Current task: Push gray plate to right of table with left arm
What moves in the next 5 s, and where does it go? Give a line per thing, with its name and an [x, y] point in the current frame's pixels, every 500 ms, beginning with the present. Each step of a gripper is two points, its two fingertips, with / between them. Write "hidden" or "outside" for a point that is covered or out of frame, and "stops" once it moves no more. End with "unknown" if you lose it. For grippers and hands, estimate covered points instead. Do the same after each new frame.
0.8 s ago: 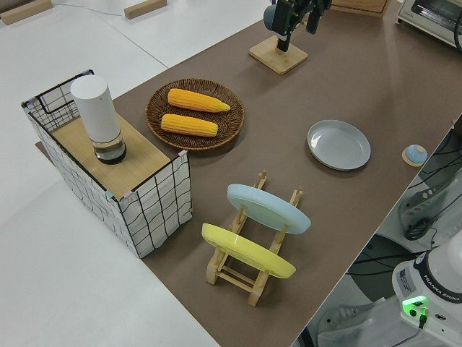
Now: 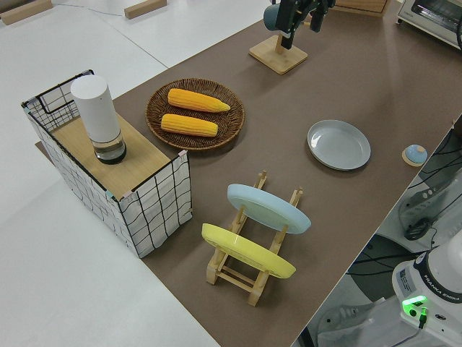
gray plate: [339, 145] [339, 145] [339, 145] [339, 145] [339, 145] [339, 145] [337, 144] [335, 143] [335, 141] [345, 127] [355, 114]
robot gripper: [287, 48]/[315, 31] [296, 73]/[322, 54] [305, 97]/[329, 78] [307, 118]/[330, 98] [307, 138]/[330, 117] [307, 158]/[331, 136] [310, 159]/[327, 143] [313, 160]/[323, 150] [317, 158]/[321, 154] [330, 145]/[334, 141] [343, 132]/[347, 128]

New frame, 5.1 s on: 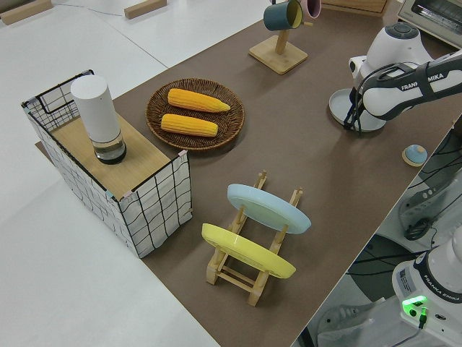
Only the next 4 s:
gray plate: [358, 110] [371, 95] [385, 81] [397, 67] stops
robot gripper: [346, 129]/[350, 125] [362, 114]/[366, 110] [378, 99]/[381, 95] [392, 85]/[396, 81] [389, 89]/[400, 76] [368, 88]/[382, 73] [344, 86]/[360, 69] [320, 84]/[338, 66] [291, 72]/[313, 53]

